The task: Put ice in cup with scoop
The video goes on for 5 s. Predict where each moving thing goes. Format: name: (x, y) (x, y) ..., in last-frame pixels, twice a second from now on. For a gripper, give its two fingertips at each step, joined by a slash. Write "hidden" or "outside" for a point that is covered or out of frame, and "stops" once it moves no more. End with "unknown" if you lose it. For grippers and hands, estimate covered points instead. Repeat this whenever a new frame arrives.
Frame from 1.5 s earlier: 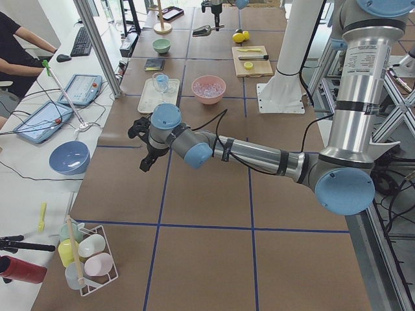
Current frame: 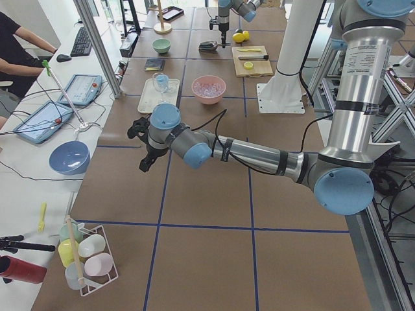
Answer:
robot's left gripper: (146, 169)/(160, 153) (147, 170)/(161, 155) (157, 187)/(169, 169) (161, 208)/(174, 189) (161, 229)/(175, 208) (167, 238)/(179, 215) (172, 240)/(181, 216) (176, 229)/(182, 205) stops
robot's right gripper: (223, 47)/(223, 43) (220, 43)/(220, 36) (214, 30)/(212, 24) (212, 15)/(209, 10) (209, 9)/(207, 4) (207, 3)/outside (208, 0)/outside stops

